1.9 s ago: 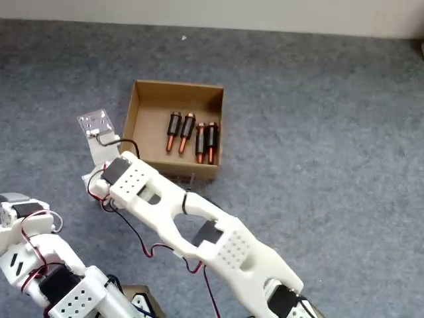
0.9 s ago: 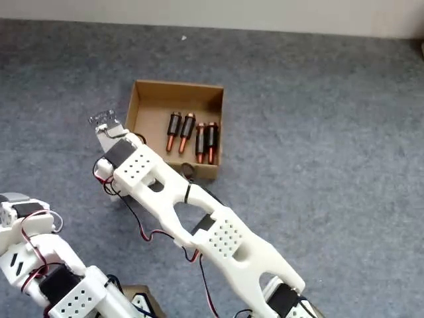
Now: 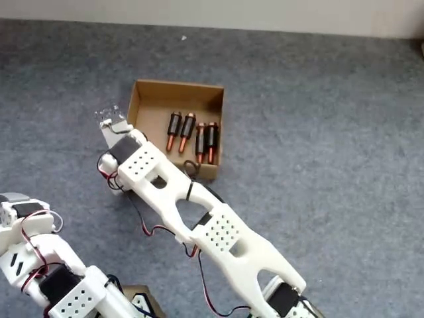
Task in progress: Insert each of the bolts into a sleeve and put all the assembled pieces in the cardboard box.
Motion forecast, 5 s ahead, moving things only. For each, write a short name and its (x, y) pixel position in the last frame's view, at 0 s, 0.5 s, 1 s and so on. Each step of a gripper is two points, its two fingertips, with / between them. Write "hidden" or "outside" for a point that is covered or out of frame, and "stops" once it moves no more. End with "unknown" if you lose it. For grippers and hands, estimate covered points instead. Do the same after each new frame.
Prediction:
black sleeve: hidden hidden hidden hidden (269, 172) (278, 171) stops
copper bolt: hidden hidden (170, 181) (170, 181) (170, 181) (170, 181) (170, 181) (171, 179) (166, 176) (164, 176) (152, 187)
cardboard box: (173, 129) (173, 129) (173, 129) (173, 129) (173, 129) (173, 129) (173, 129) (173, 128) (174, 123) stops
assembled bolt and sleeve: (173, 131) (173, 131) hidden hidden (173, 131) (173, 131) (173, 131) (173, 129) (174, 124) stops
left gripper: (1, 197)/(3, 195) (35, 168)/(40, 166) (95, 162)/(100, 161) (128, 169)/(133, 166) (144, 173)/(149, 170) (145, 171)/(153, 171) (148, 174)/(160, 178) (151, 172)/(161, 184) (150, 168)/(156, 184) (147, 168)/(149, 182) (141, 176)/(145, 185)
right gripper: (124, 186)/(134, 179) (136, 160)/(148, 152) (167, 145)/(181, 141) (220, 158)/(234, 159) (261, 170)/(275, 175) (270, 169)/(284, 175) stops

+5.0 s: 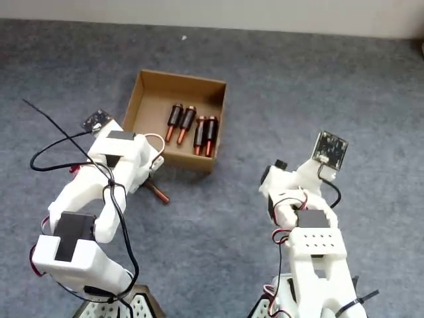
black sleeve: (278, 169) (280, 168) (270, 169) (242, 176) (218, 184) (202, 188) (199, 186) (196, 191) (195, 192) (195, 193) (215, 177)
copper bolt: (152, 187) (148, 180) (148, 172) (160, 166) (175, 163) (179, 162) (180, 162) (182, 167) (187, 177) (193, 188) (215, 176)
left gripper: (141, 176)/(145, 185) (138, 169)/(144, 175) (137, 161)/(145, 162) (147, 153)/(157, 150) (163, 152)/(176, 148) (166, 150)/(180, 147) (166, 150)/(180, 147) (170, 156)/(185, 154) (175, 171)/(197, 174) (169, 176)/(194, 181) (134, 175)/(147, 177)
right gripper: (270, 167)/(284, 174) (272, 166)/(286, 173) (261, 169)/(276, 173) (233, 177)/(249, 176) (209, 186)/(225, 180) (193, 191)/(209, 182) (190, 189)/(205, 179) (187, 199)/(201, 183) (187, 201)/(202, 184) (187, 202)/(201, 184) (206, 181)/(222, 170)

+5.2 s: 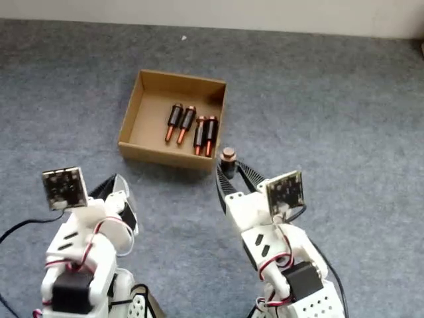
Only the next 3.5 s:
black sleeve: (228, 166) (209, 142) (187, 133) (184, 139) (182, 145) (181, 149) stops
copper bolt: (228, 164) (209, 140) (187, 132) (187, 139) (187, 146) (187, 150) stops
left gripper: (115, 175)/(119, 175) (124, 194)/(130, 196) (126, 193)/(132, 194) (126, 193)/(132, 194) (126, 193)/(132, 194) (125, 193)/(130, 194) (124, 201)/(130, 202) (126, 213)/(131, 215)
right gripper: (219, 167)/(236, 162) (200, 145)/(216, 139) (188, 140)/(202, 133) (208, 152)/(219, 147) (228, 164)/(236, 160) (249, 180)/(255, 178) (263, 206)/(268, 204) (263, 226)/(268, 224)

